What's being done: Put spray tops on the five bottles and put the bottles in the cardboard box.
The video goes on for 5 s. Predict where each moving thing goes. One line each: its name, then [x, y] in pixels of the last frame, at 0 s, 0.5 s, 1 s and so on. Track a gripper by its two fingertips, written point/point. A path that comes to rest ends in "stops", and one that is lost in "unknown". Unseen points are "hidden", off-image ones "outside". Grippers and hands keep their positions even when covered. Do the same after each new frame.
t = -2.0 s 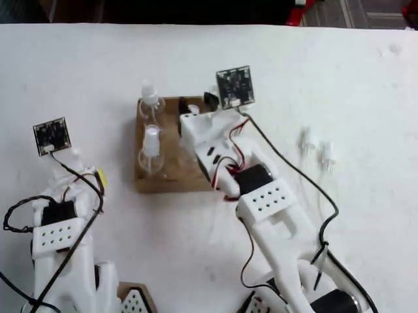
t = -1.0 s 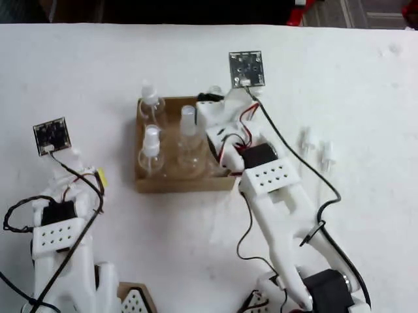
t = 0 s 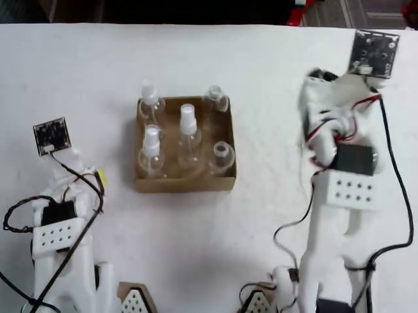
right gripper: [313, 72]/[320, 70] [339, 119]/[346, 121] [313, 128]/[322, 129] [304, 131]/[321, 133] [304, 132]/[321, 135] [309, 118]/[326, 121] [308, 120]/[325, 123] [306, 126]/[322, 130] [302, 131]/[318, 134] [298, 134]/[313, 137] [296, 135]/[309, 137]

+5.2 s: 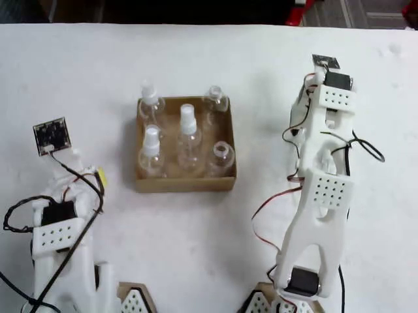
white spray top with tube: [305, 142] [321, 83] [303, 74] [278, 58] [243, 33] [223, 22] [223, 29] [223, 33] [223, 35] [223, 46] [224, 70]
right gripper: [295, 134]/[308, 136] [317, 72]/[329, 74] [294, 68]/[311, 68] [267, 56]/[286, 54] [233, 33]/[250, 30] [213, 23]/[230, 21] [214, 30]/[230, 28] [214, 34]/[230, 31] [213, 35]/[229, 33] [214, 47]/[229, 44] [216, 68]/[230, 65]

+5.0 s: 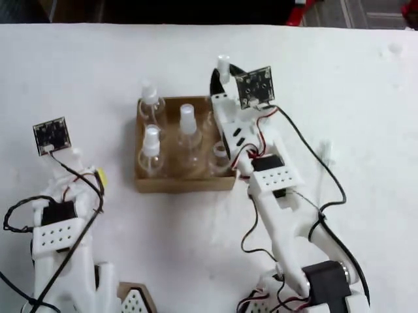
white spray top with tube: [224, 70] [220, 80] [219, 83] [217, 82] hidden hidden hidden [216, 89] stops
right gripper: [216, 68]/[230, 65] [212, 79]/[226, 74] [211, 81]/[233, 74] [210, 73]/[235, 67] [207, 70]/[230, 65] [206, 72]/[227, 68] [206, 75]/[224, 71] [206, 77]/[222, 74] [207, 76]/[226, 72] [207, 74]/[231, 70] [261, 99]/[282, 99]

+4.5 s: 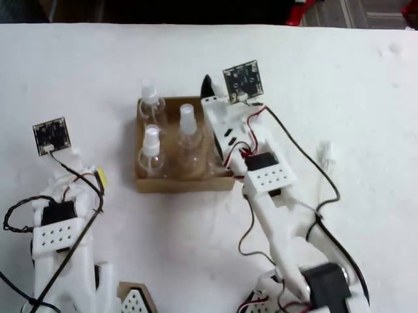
right gripper: [207, 74]/[231, 70] [261, 99]/[282, 99] [315, 124]/[333, 127] [343, 141]/[358, 146] [331, 146]/[346, 150] [320, 151]/[333, 155] [316, 137]/[328, 139] [316, 128]/[330, 130] [313, 138]/[327, 140] [323, 161]/[335, 165] [354, 170]/[364, 176]

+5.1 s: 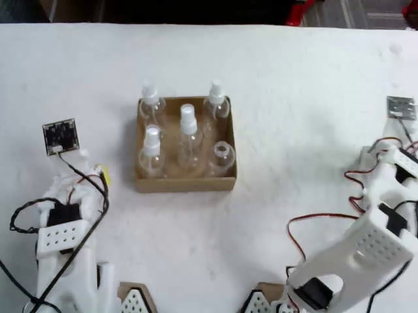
white spray top with tube: hidden hidden hidden [369, 112] [302, 104] [285, 89] [254, 84] [223, 79] [211, 88] [213, 103] [219, 117]
right gripper: [361, 171]/[371, 177] [375, 163]/[385, 170] [367, 128]/[383, 134] [361, 99]/[380, 106] [291, 85]/[311, 83] [272, 68]/[293, 64] [241, 66]/[260, 61] [210, 64]/[227, 58] [198, 74]/[213, 67] [200, 90]/[215, 85] [206, 105]/[221, 99]

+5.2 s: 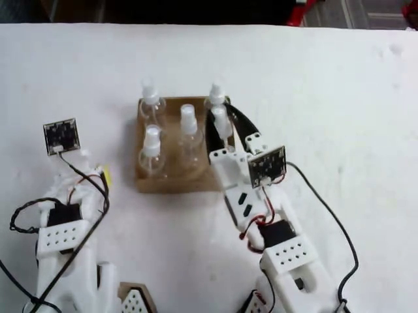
white spray top with tube: [221, 123] [227, 133] [229, 135] [229, 134] [229, 134] [229, 134] [229, 134] [229, 134] [229, 135] stops
right gripper: [209, 110]/[225, 103] [215, 117]/[231, 108] [222, 122]/[243, 116] [219, 125]/[245, 116] [219, 125]/[239, 118] [219, 126]/[240, 120] [219, 129]/[241, 122] [218, 131]/[239, 124] [216, 134]/[237, 125] [215, 133]/[235, 125] [214, 133]/[234, 125]

